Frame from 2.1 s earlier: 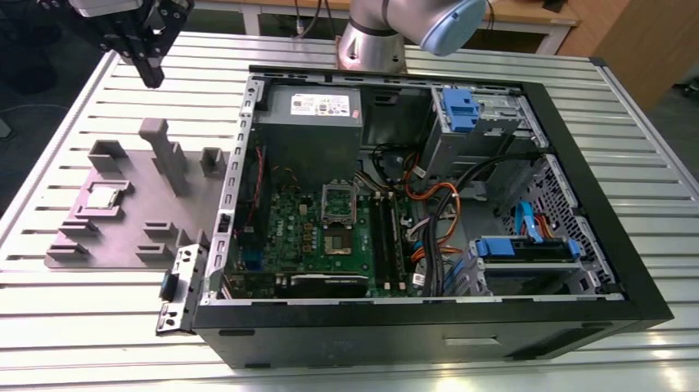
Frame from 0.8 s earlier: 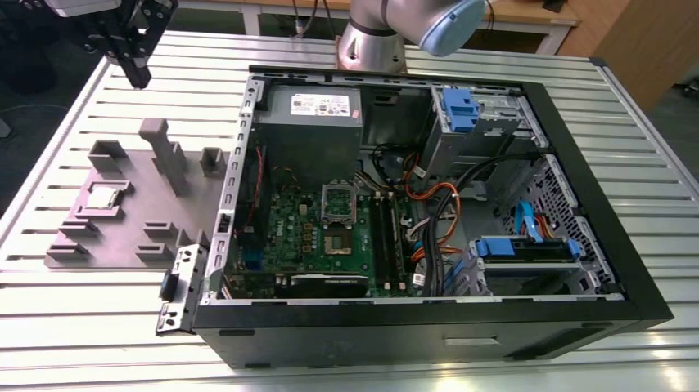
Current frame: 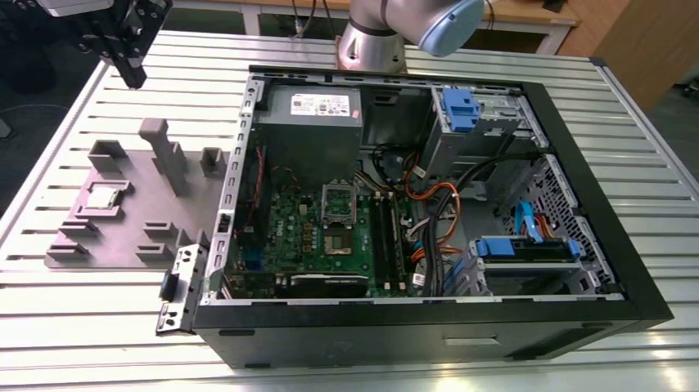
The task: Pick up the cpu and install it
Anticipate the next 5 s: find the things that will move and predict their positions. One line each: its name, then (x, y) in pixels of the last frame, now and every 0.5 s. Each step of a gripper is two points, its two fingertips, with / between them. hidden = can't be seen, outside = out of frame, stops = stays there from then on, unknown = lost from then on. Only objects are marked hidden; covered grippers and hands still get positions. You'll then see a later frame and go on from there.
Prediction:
gripper: (139, 92)/(138, 92) (139, 92)/(138, 92) (135, 92)/(135, 92) (131, 92)/(131, 92) (128, 92)/(127, 92) (126, 92)/(125, 92) (125, 92)/(125, 92) (124, 92)/(124, 92) stops

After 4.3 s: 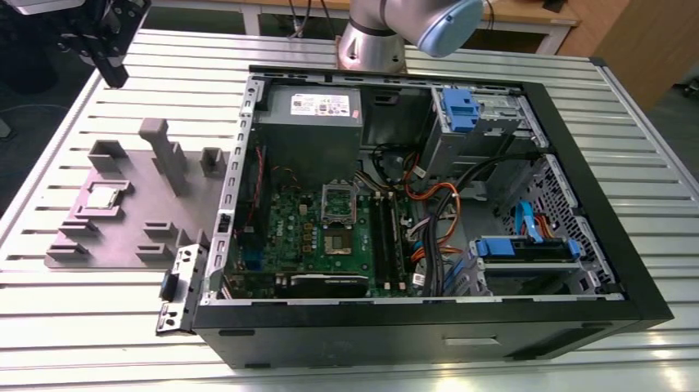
gripper: (121, 92)/(120, 92) (119, 92)/(119, 92) (118, 92)/(117, 92) (117, 92)/(116, 92) (117, 92)/(116, 92) (116, 92)/(115, 92) (115, 92)/(114, 92) (114, 93)/(114, 93) (111, 93)/(110, 93) (98, 94)/(98, 93) (81, 95)/(80, 95)

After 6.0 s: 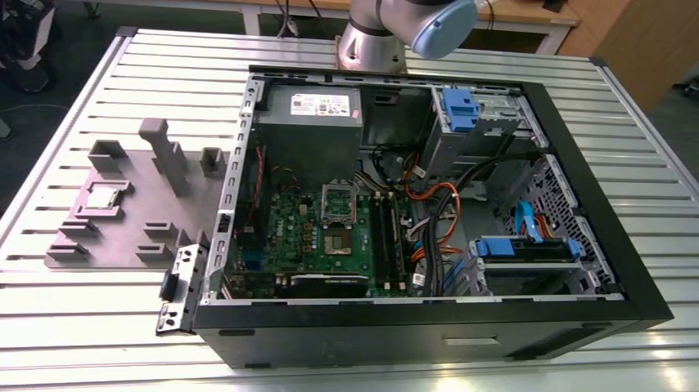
gripper: (40, 97)/(40, 97) (36, 98)/(36, 98) (31, 99)/(31, 99) (31, 99)/(31, 99) (31, 101)/(30, 101) (30, 103)/(30, 103) (31, 103)/(30, 103) (33, 104)/(26, 104) (38, 103)/(21, 104) (43, 103)/(15, 103) (47, 104)/(12, 104)

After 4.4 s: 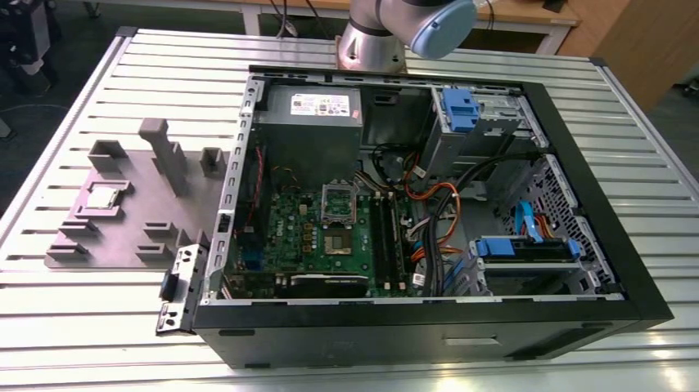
gripper: (43, 103)/(15, 103) (46, 103)/(12, 104) (48, 105)/(14, 106) (56, 115)/(23, 116) (57, 116)/(24, 117) (57, 116)/(24, 117) (60, 119)/(27, 120) (60, 119)/(28, 120) stops

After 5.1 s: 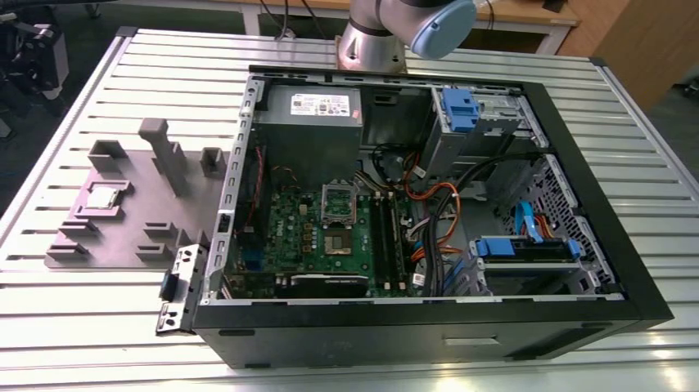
gripper: (63, 124)/(31, 125) (64, 124)/(32, 125) (64, 125)/(33, 126) (67, 130)/(36, 131) (68, 131)/(37, 132) (69, 131)/(38, 132) (69, 132)/(38, 133) (69, 132)/(38, 133) (86, 125)/(9, 127) stops

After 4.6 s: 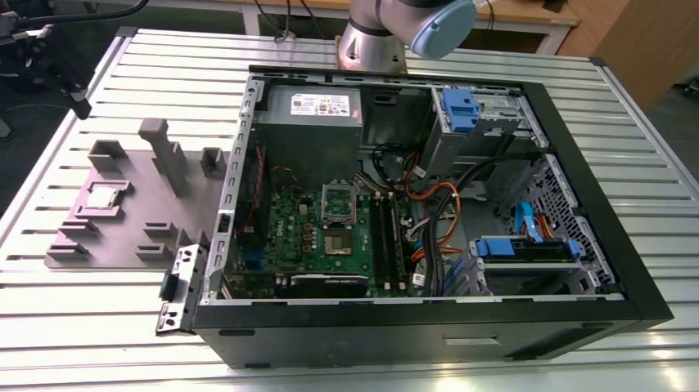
gripper: (86, 126)/(9, 128) (86, 126)/(9, 128) (86, 126)/(10, 128) (87, 131)/(18, 134) (91, 136)/(22, 140) (94, 141)/(26, 145) (94, 149)/(38, 152) (95, 154)/(45, 157) (98, 159)/(49, 162) stops

